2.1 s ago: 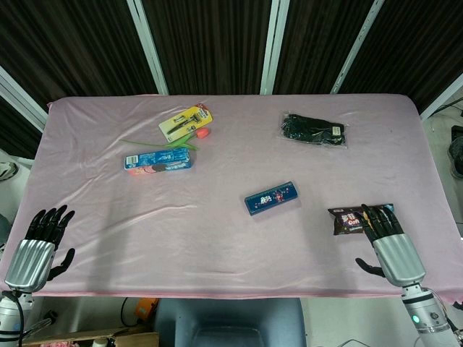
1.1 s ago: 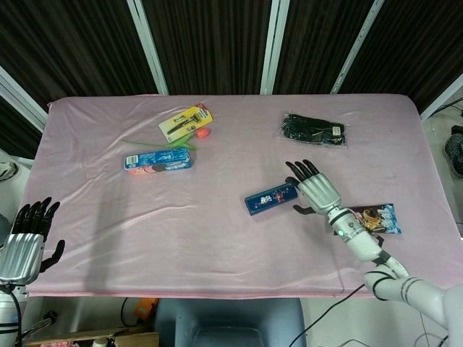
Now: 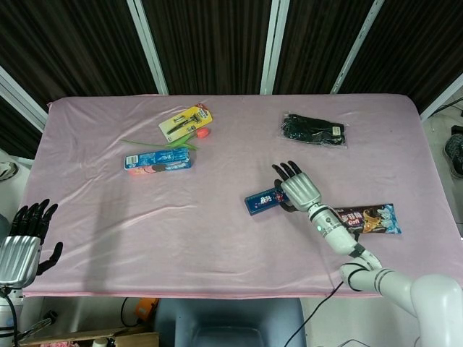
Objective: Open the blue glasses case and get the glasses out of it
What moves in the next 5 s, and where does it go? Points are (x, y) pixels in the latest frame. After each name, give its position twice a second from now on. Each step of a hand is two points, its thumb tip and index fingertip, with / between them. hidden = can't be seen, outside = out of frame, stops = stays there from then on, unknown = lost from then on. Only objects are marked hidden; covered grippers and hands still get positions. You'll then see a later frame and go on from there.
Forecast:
blue glasses case: (271, 198) (271, 198) (271, 197) (269, 195) (265, 189) (265, 189) (265, 189) (260, 212) (282, 227) (293, 218) (293, 218)
wire-rimmed glasses: hidden hidden hidden hidden (269, 200) (269, 200) (269, 200) (270, 213) (287, 219) (289, 206) (289, 206)
right robot hand: (279, 202)/(276, 185) (279, 202)/(276, 186) (279, 201)/(276, 184) (275, 189)/(271, 172) (267, 185)/(256, 156) (260, 213)/(247, 183) (258, 224)/(249, 203) (281, 247)/(268, 228) (313, 243)/(302, 225) (301, 215)/(295, 199) (293, 210)/(288, 193)

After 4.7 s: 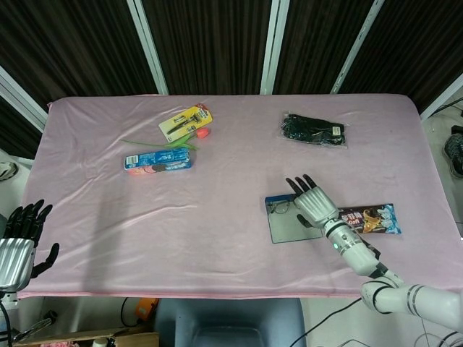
blue glasses case: (293, 218) (293, 218) (293, 218) (292, 219) (279, 214) (269, 215) (269, 215) (279, 192) (287, 183) stops
wire-rimmed glasses: (289, 206) (289, 206) (289, 206) (288, 208) (278, 203) (270, 206) (277, 229) stops
right robot hand: (298, 215)/(293, 197) (289, 206)/(283, 189) (286, 202)/(280, 186) (283, 203)/(279, 188) (273, 198)/(269, 183) (263, 200)/(259, 188) (259, 203)/(254, 190) (268, 183)/(264, 169) (271, 173)/(266, 156) (281, 201)/(274, 184) (282, 225)/(276, 210)

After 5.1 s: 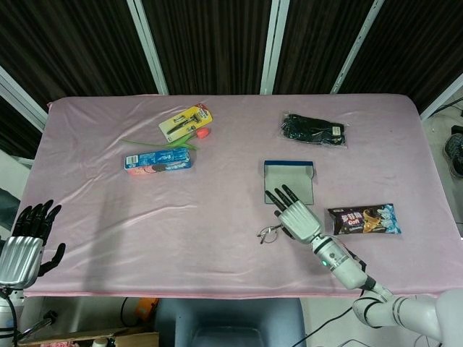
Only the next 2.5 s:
wire-rimmed glasses: (279, 231) (279, 231) (276, 230) (265, 225) (232, 224) (200, 231)
left robot hand: (63, 244)/(61, 206) (61, 244)/(59, 206) (54, 242)/(57, 206) (48, 240)/(52, 205) (42, 240)/(44, 205) (38, 241)/(38, 205)
right robot hand: (281, 226)/(276, 213) (277, 229)/(271, 216) (275, 230)/(269, 218) (263, 226)/(259, 215) (229, 225)/(224, 213) (198, 230)/(192, 218)

